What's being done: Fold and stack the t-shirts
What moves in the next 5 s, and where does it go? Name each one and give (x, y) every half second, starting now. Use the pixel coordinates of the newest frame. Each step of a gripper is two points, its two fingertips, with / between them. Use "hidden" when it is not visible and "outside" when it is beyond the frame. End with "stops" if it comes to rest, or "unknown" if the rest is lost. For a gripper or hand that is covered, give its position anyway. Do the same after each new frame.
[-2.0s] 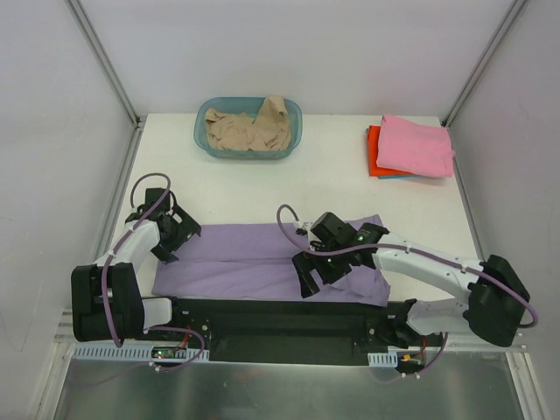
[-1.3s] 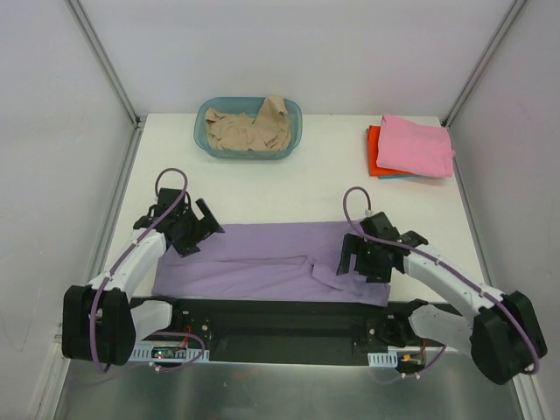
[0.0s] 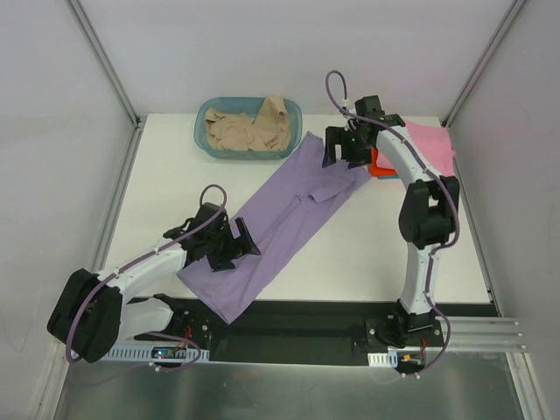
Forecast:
purple t-shirt: (274, 226) (273, 226) (283, 218) (297, 204) (298, 204) (298, 204) (297, 206) (299, 208) (304, 205) (305, 197) (305, 195)
robot's left gripper: (235, 264)/(259, 251) (228, 261)/(255, 250) (249, 263)/(276, 254) (261, 254)/(287, 246) (229, 260)/(256, 250) (225, 273)/(242, 263) (236, 264)/(237, 264) (226, 268)/(227, 267) (246, 230)/(247, 230) (273, 192)/(273, 192) (277, 183)/(279, 182)
robot's right gripper: (324, 166)/(348, 167) (293, 214)/(317, 214) (306, 190)/(330, 193) (325, 176)/(348, 178) (300, 218)/(323, 206) (281, 307)/(294, 283) (283, 294)/(285, 290) (277, 309)/(277, 309) (301, 271)/(301, 271) (328, 233)/(328, 232) (334, 216)/(335, 215)

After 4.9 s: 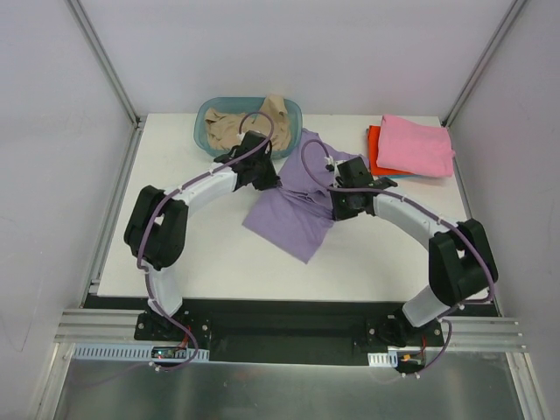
purple t-shirt: (305, 195) (305, 195) (305, 195) (305, 195) (305, 195) (305, 195) (299, 208) (278, 244) (273, 242) (288, 230) (292, 221)
robot's left gripper: (278, 183)/(280, 182) (259, 191)/(284, 180) (221, 228)/(247, 216) (202, 247)/(228, 233) (175, 261)/(203, 243) (173, 266)/(200, 246) (167, 265)/(193, 243) (160, 262)/(185, 239) (163, 255)/(188, 232) (168, 246)/(194, 225) (179, 240)/(206, 221)
robot's right gripper: (335, 217)/(335, 217) (324, 218)/(350, 212) (297, 223)/(320, 214) (303, 191)/(327, 182) (273, 237)/(290, 219) (272, 248)/(283, 238) (266, 254)/(266, 253) (244, 294)/(244, 294) (261, 250)/(261, 250) (299, 209)/(299, 209) (311, 188)/(311, 188)

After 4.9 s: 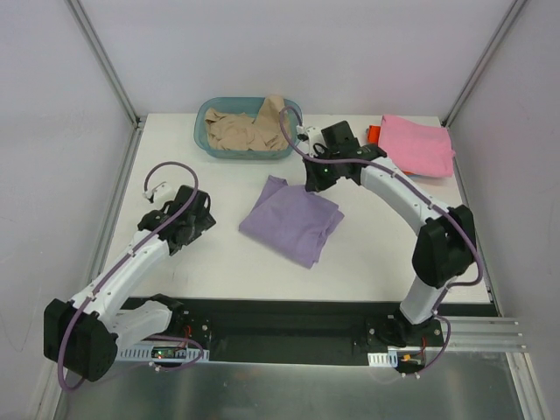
purple t-shirt: (291, 221) (292, 221) (292, 221) (300, 244) (300, 245) (300, 245) (300, 245) (298, 244) (295, 245) stops
robot's left gripper: (176, 242)/(203, 223) (208, 230)/(235, 214) (263, 221)/(285, 208) (274, 261)/(299, 253) (256, 233)/(273, 226) (267, 236)/(281, 230) (276, 232)/(277, 231) (266, 228)/(267, 227) (254, 234)/(269, 228) (230, 220)/(242, 212) (243, 230)/(246, 227)
robot's right gripper: (308, 188)/(308, 188) (310, 198)/(335, 190) (318, 215)/(343, 213) (331, 215)/(358, 214) (328, 215)/(352, 215) (326, 220)/(342, 222) (325, 222)/(326, 222) (324, 220)/(324, 220) (317, 217)/(324, 217) (292, 207)/(305, 200) (253, 229)/(261, 223)

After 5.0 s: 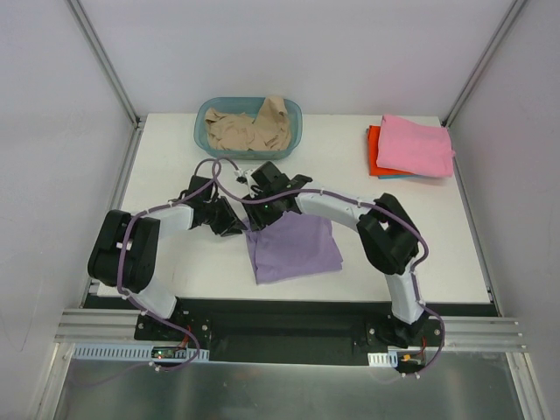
purple t-shirt: (293, 245) (293, 246) (291, 243) (291, 243) (291, 243) (291, 243) (292, 240) (292, 240) (292, 240) (291, 238) (313, 209)
robot's left gripper: (243, 230)/(246, 227) (246, 228)/(248, 226) (246, 228)/(248, 226) (238, 225)/(244, 220) (247, 222)/(268, 209) (259, 242)/(283, 229) (258, 237)/(282, 224) (217, 224)/(243, 211) (207, 242)/(233, 228) (206, 245)/(232, 231) (203, 245)/(229, 230)
robot's right gripper: (253, 229)/(261, 223) (262, 226)/(262, 226) (254, 217)/(254, 217) (244, 228)/(264, 217) (292, 203)/(317, 199) (292, 220)/(315, 223) (307, 205)/(332, 207) (332, 206)/(360, 206) (308, 226)/(335, 220) (306, 227)/(326, 224) (320, 213)/(321, 213)

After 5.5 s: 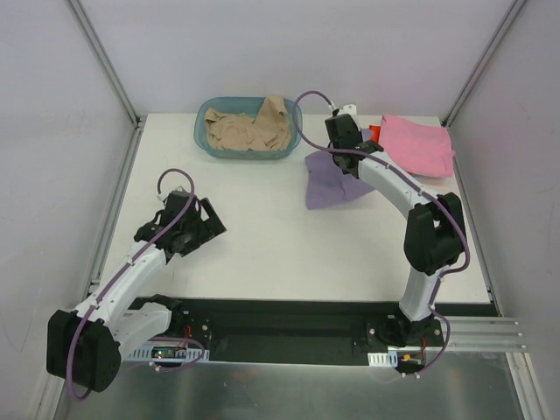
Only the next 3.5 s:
purple t-shirt: (340, 174) (370, 139) (392, 121) (409, 126) (417, 142) stops
robot's left gripper: (198, 244)/(224, 228) (195, 237)/(221, 222) (188, 226)/(215, 210) (183, 225)/(210, 209) (182, 225)/(209, 208) (189, 224)/(215, 208) (206, 235)/(230, 224) (207, 240)/(231, 229)
robot's right gripper: (356, 153)/(357, 153) (386, 115)/(387, 114) (407, 97)/(408, 97) (429, 107)/(431, 106) (426, 128)/(453, 134) (414, 118)/(444, 125) (366, 214)/(392, 220) (368, 222)/(394, 229)

